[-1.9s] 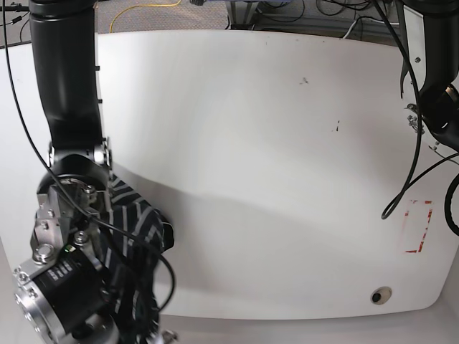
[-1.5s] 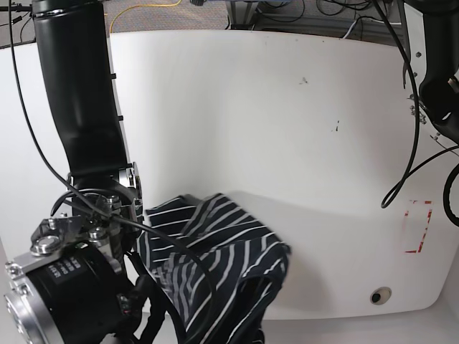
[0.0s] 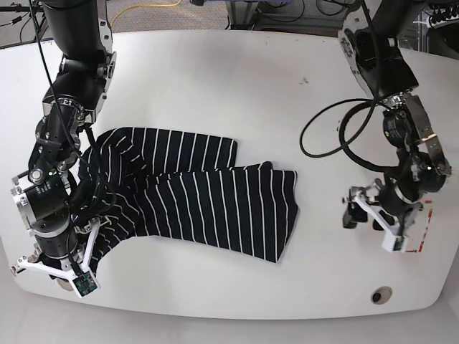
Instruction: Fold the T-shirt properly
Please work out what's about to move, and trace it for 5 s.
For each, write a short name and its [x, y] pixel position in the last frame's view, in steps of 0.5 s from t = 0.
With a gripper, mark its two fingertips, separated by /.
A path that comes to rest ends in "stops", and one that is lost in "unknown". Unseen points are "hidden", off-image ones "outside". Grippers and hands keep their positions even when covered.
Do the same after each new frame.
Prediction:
navy white-striped T-shirt: [185, 196] [185, 196] [185, 196] [185, 196] [185, 196] [186, 195] [208, 179] [228, 183] [231, 259] [219, 328] [212, 287]
robot's left gripper: [380, 236]/[355, 235] [330, 197]/[306, 194] [318, 173]/[296, 171] [286, 183]/[265, 181] [274, 183]/[264, 183] [278, 194]/[277, 194] [339, 218]/[338, 218] [387, 249]/[386, 249] [426, 335]/[424, 335] outside outside
robot's right gripper: [75, 281]/[72, 282] [80, 282]/[78, 283] [78, 272]/[75, 273] [73, 265]/[70, 266] [75, 265]/[72, 266] [74, 265]/[72, 266] [52, 248]/[49, 248] [51, 236]/[48, 237] [55, 318]/[52, 319] outside outside

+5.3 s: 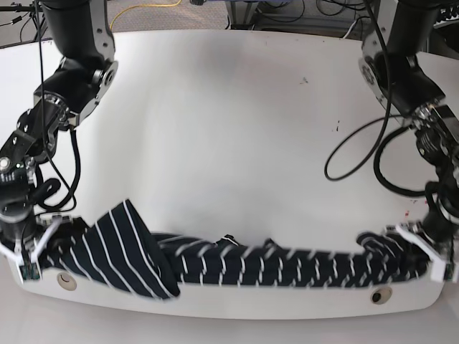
navy white-striped T-shirt: [208, 262] [212, 180] [213, 162] stops
robot's left gripper: [410, 277]/[409, 277] [387, 167]/[387, 167] [385, 131]/[384, 130] [385, 146]/[383, 145] [401, 149]/[387, 148] [402, 154]/[388, 153] [402, 155]/[388, 154] [402, 155]/[388, 154] [401, 156]/[387, 155] [403, 161]/[388, 160] [408, 171]/[385, 172]
robot's right gripper: [27, 262]/[24, 263] [60, 145]/[58, 145] [72, 112]/[70, 112] [86, 109]/[55, 113] [70, 157]/[29, 153] [101, 198]/[64, 192] [127, 212]/[95, 205] [121, 210]/[90, 203] [122, 199]/[91, 196] [135, 200]/[106, 197] [122, 196]/[121, 196]

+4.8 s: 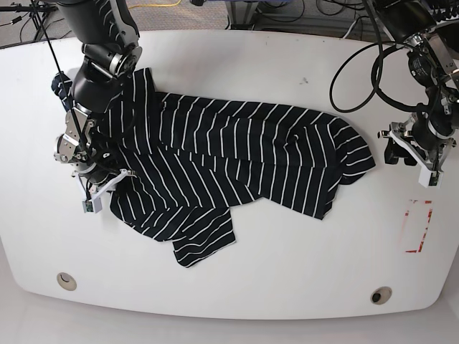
navy white-striped T-shirt: [213, 162] [213, 162] [213, 162] [213, 162] [205, 162] [192, 163] [184, 175] [183, 180] stops
robot's left gripper: [405, 169]/[390, 168] [405, 174]/[383, 183] [382, 171]/[361, 182] [369, 173]/[354, 180] [353, 174]/[351, 175] [375, 209]/[371, 209] [393, 232]/[389, 233] [380, 194]/[358, 202] [357, 173]/[336, 180] [341, 179]/[320, 187] [331, 181]/[324, 184]
robot's right gripper: [123, 197]/[118, 196] [122, 196]/[121, 195] [122, 195]/[121, 195] [122, 195]/[121, 195] [118, 193]/[117, 193] [92, 203]/[91, 203] [88, 232]/[87, 233] [96, 219]/[95, 219] [101, 220]/[100, 220] [105, 214]/[103, 215] [105, 212]/[104, 212]

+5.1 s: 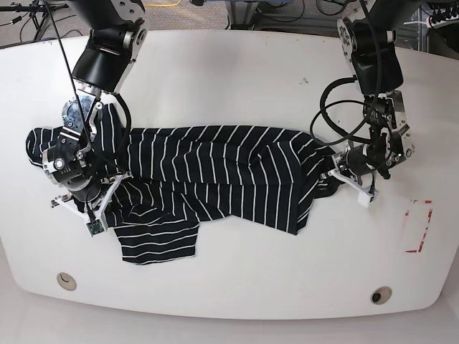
navy white-striped T-shirt: [183, 181] [184, 180] [184, 183] [184, 205] [191, 248] [187, 284] [174, 316] [208, 289] [209, 241] [219, 195] [227, 160]
robot's left gripper: [328, 180]/[327, 181] [331, 178]/[330, 179] [340, 187]/[339, 187] [362, 231]/[361, 231] [397, 277]/[396, 277] outside outside outside [438, 269]/[437, 269] [415, 199]/[414, 199] [405, 149]/[404, 149]
robot's right gripper: [105, 212]/[104, 212] [105, 212]/[104, 213] [100, 224]/[98, 224] [75, 267]/[74, 267] [63, 320]/[62, 320] outside outside outside [47, 291]/[45, 292] [67, 200]/[66, 201] [79, 150]/[78, 150]

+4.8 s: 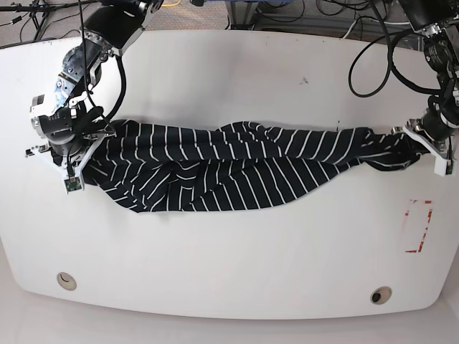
navy white-striped T-shirt: [226, 164] [230, 151] [234, 138] [237, 129] [237, 127] [237, 126] [237, 126] [237, 126] [238, 125] [245, 130] [261, 149]
robot's left gripper: [408, 164]/[408, 164] [404, 126]/[404, 126] [407, 105]/[406, 105] [405, 102]/[400, 100] [412, 118]/[394, 112] [416, 121]/[398, 119] [403, 120]/[387, 120] [373, 131]/[357, 129] [357, 127]/[356, 127] [382, 143]/[382, 142] [404, 184]/[404, 184]
robot's right gripper: [77, 165]/[75, 166] [85, 127]/[83, 127] [98, 108]/[97, 108] [102, 108]/[100, 108] [101, 108]/[100, 108] [109, 111]/[108, 112] [109, 112]/[108, 112] [109, 111]/[108, 112] [109, 111]/[108, 112] [109, 113]/[108, 113] [102, 139]/[100, 139]

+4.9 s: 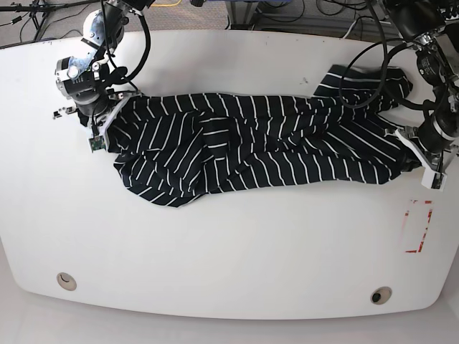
navy white-striped T-shirt: [258, 140] [274, 182] [271, 244] [263, 299] [260, 281] [256, 225] [252, 178] [249, 158] stops
robot's left gripper: [402, 176]/[401, 176] [421, 224]/[420, 223] [452, 296]/[451, 296] outside outside outside [434, 209]/[433, 209] [419, 153]/[419, 153] [418, 128]/[409, 127] [416, 148]/[392, 143] [399, 198]/[377, 199]
robot's right gripper: [105, 130]/[103, 130] [80, 194]/[79, 194] [61, 282]/[59, 283] outside [7, 341]/[5, 341] [44, 250]/[42, 250] [79, 164]/[77, 164] [91, 129]/[89, 129] [92, 123]/[91, 124] [97, 126]/[95, 127] [96, 131]/[95, 131]

